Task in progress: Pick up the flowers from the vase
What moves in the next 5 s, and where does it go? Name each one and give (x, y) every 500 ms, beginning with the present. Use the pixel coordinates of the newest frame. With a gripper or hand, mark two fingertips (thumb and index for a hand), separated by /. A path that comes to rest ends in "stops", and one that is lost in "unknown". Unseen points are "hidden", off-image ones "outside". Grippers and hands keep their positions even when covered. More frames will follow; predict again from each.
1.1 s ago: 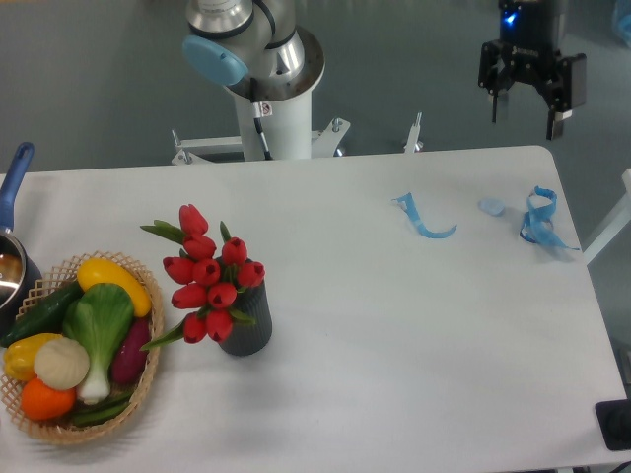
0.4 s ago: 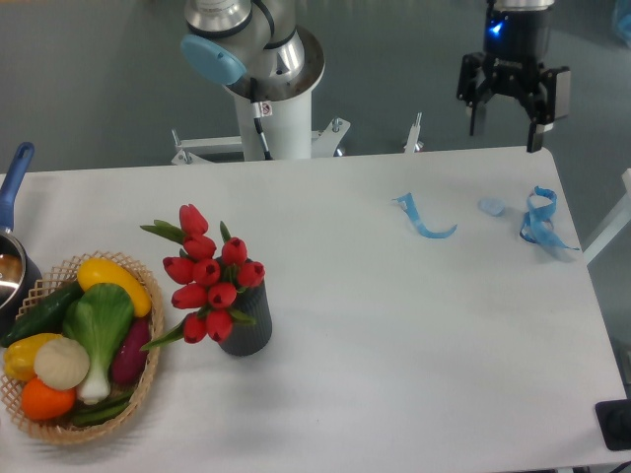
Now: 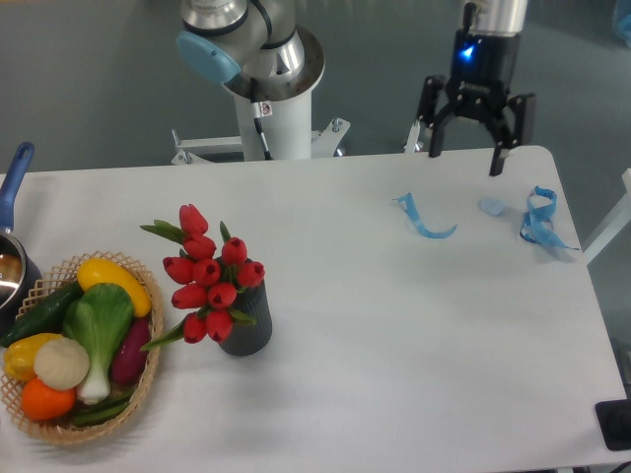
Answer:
red tulip bouquet: (210, 279) (210, 279) (225, 302) (239, 321) (239, 321) (239, 322) (241, 324) (243, 327) (247, 318) (242, 279) (283, 241)
dark gray ribbed vase: (240, 307) (240, 307) (250, 325) (261, 341) stops
human hand: outside (194, 373)/(261, 341) (224, 355)/(285, 328) (232, 377)/(301, 347) outside outside outside outside outside outside outside
gripper: (491, 173)/(435, 156) (434, 212)/(376, 189) (426, 220)/(368, 196) (393, 260)/(337, 228) (334, 314)/(287, 273) (294, 328)/(252, 283) (274, 344)/(235, 297) (258, 336)/(244, 319) (262, 324)/(249, 311) (249, 293)/(234, 279) (246, 250)/(229, 235)

